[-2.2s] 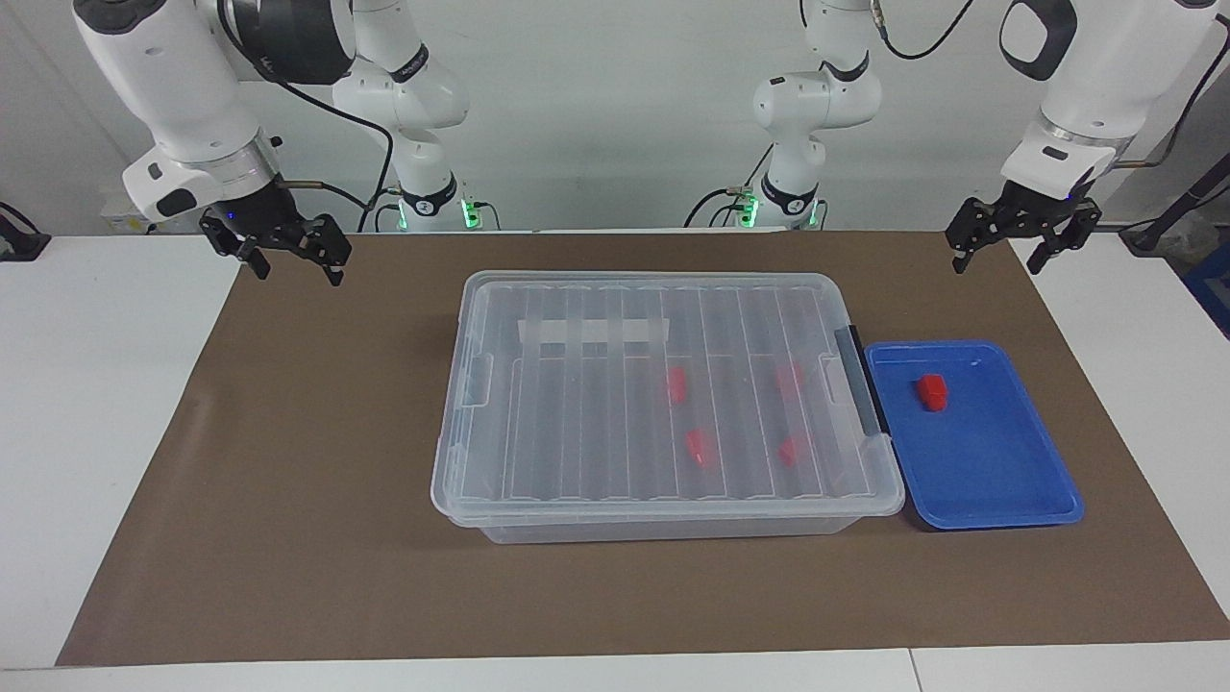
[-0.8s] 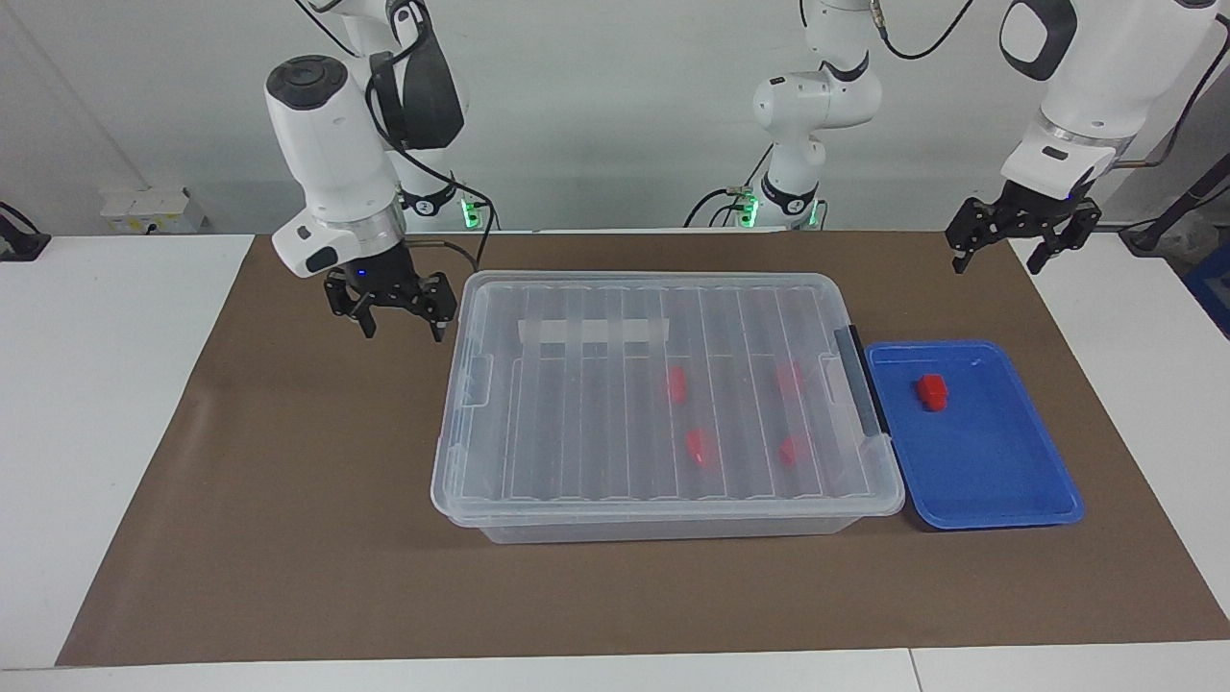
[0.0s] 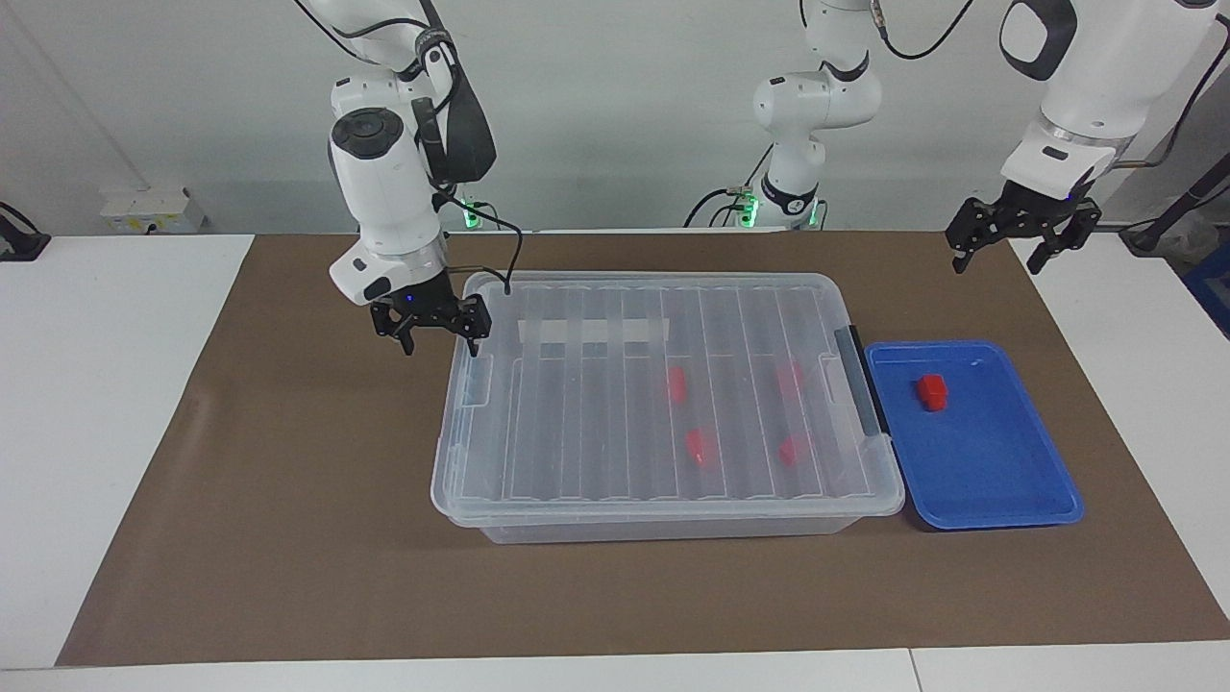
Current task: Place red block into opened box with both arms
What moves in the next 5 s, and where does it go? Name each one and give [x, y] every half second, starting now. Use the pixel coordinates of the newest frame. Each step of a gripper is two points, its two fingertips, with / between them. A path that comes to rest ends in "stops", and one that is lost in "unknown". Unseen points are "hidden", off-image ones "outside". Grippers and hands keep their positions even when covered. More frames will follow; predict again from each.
clear plastic box lid: [661, 392] [655, 392] [610, 392] [536, 392] [517, 390] [501, 390] [496, 390] stops
robot's left gripper: [963, 268]/[1033, 268] [963, 268]/[1033, 268] [963, 268]/[1033, 268] [963, 268]/[1033, 268] [963, 268]/[1033, 268] [963, 268]/[1033, 268] [978, 263]/[1045, 261] [987, 263]/[1053, 260] [977, 304]/[1039, 300] [944, 363]/[997, 358] [919, 391]/[967, 382]
robot's right gripper: [412, 350]/[471, 352] [408, 348]/[466, 350] [361, 355]/[420, 355] [284, 360]/[347, 351] [274, 362]/[338, 350] [260, 362]/[324, 348] [251, 360]/[315, 347] [246, 359]/[311, 347] [293, 331]/[357, 330] [289, 314]/[358, 317] [264, 278]/[336, 286]

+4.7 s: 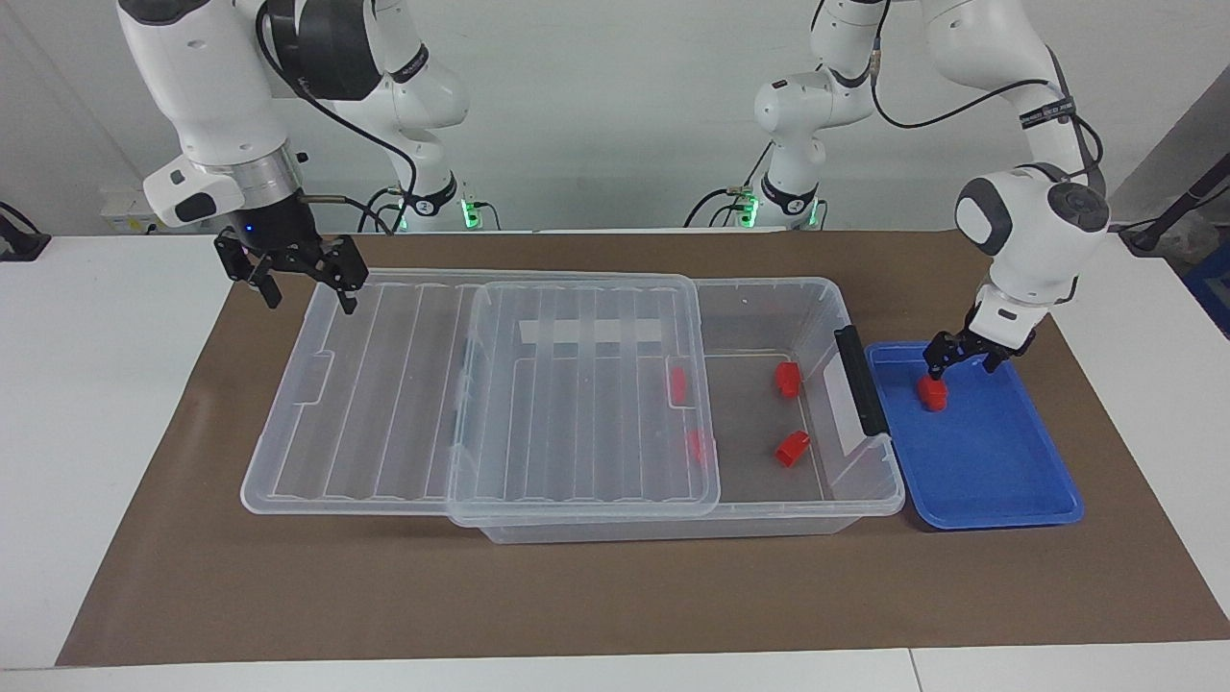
red block: [932, 392] [932, 392] [934, 394] [949, 377] [928, 351] [866, 343] [779, 388] [750, 420] stops
robot's left gripper: [938, 375]/[989, 368] [914, 391]/[960, 383] [920, 393]/[944, 389] [928, 380]/[945, 377] [963, 330]/[981, 325] [833, 342]/[849, 332] [742, 393]/[758, 386] [736, 423]/[753, 417] [735, 424]/[751, 418] [725, 423]/[763, 408] [770, 400]/[817, 378]
robot's right gripper: [278, 303]/[348, 309] [258, 278]/[328, 287] [264, 267]/[333, 277] [267, 266]/[335, 275] [268, 266]/[335, 275] [267, 266]/[335, 275] [261, 266]/[328, 276] [269, 301]/[306, 307] [262, 328]/[263, 328] [246, 338]/[247, 338] [259, 358]/[260, 358]

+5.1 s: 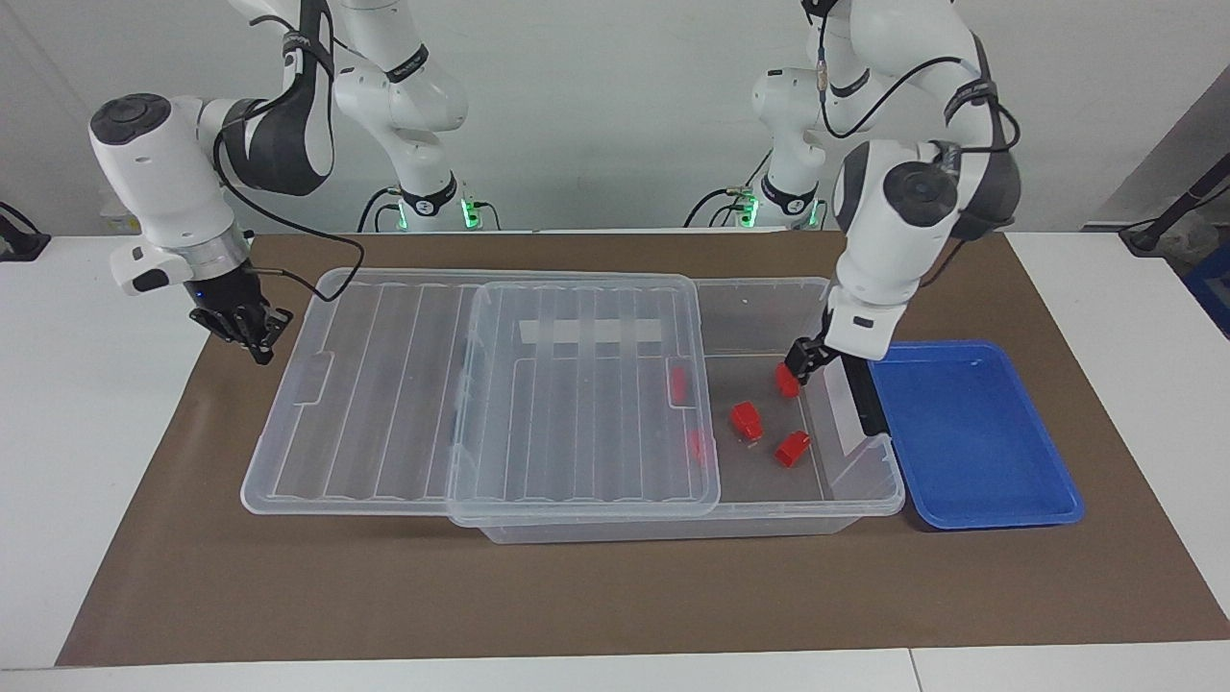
clear plastic box lid: [490, 390] [495, 390] [525, 390] [572, 390] [617, 390] [652, 392] stops
robot's left gripper: [804, 379]/[855, 358] [951, 307]/[1011, 301] [992, 281]/[1055, 280] [990, 253]/[1054, 252] [975, 259]/[1040, 260] [925, 264]/[992, 271] stops
robot's right gripper: [264, 359]/[265, 359] [289, 361]/[290, 361] [320, 361]/[321, 361] [381, 356]/[381, 356] [429, 349]/[430, 349] [441, 346]/[442, 346] [447, 345]/[447, 345] [447, 345]/[447, 345] [400, 331]/[401, 331] [312, 316]/[343, 318] [250, 272]/[318, 281]

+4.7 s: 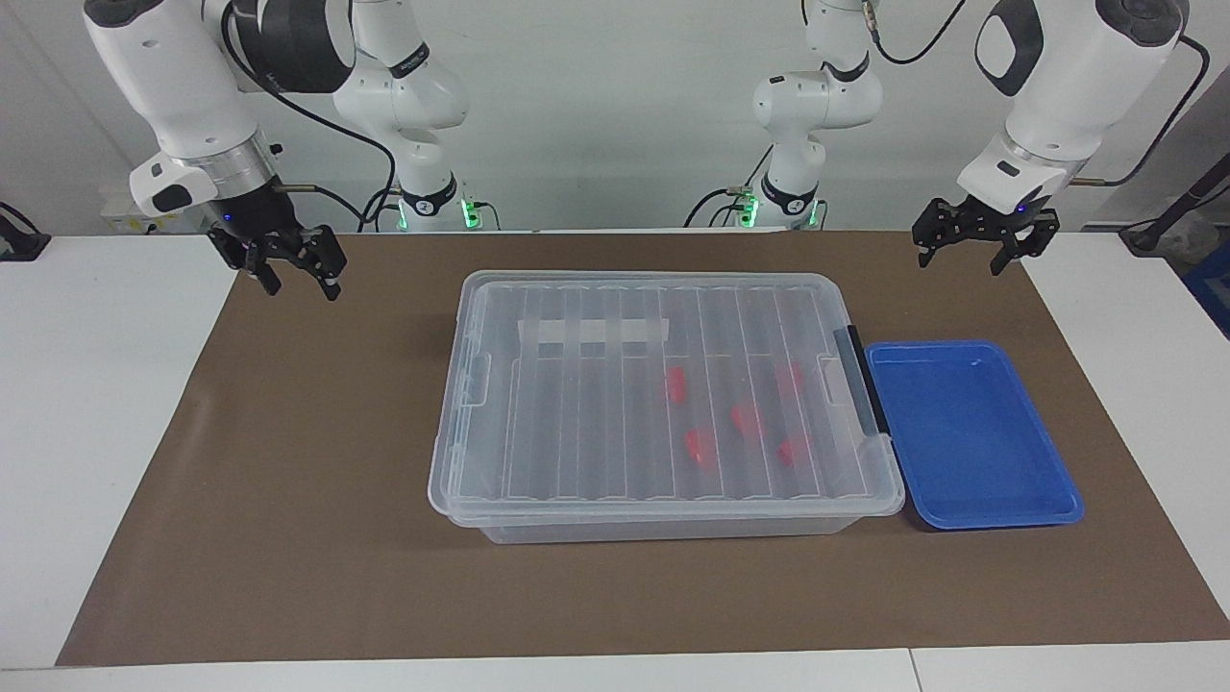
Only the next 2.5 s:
robot's right gripper: [277, 290]/[331, 295] [254, 271]/[321, 280] [262, 271]/[330, 278] [274, 271]/[342, 277] stops

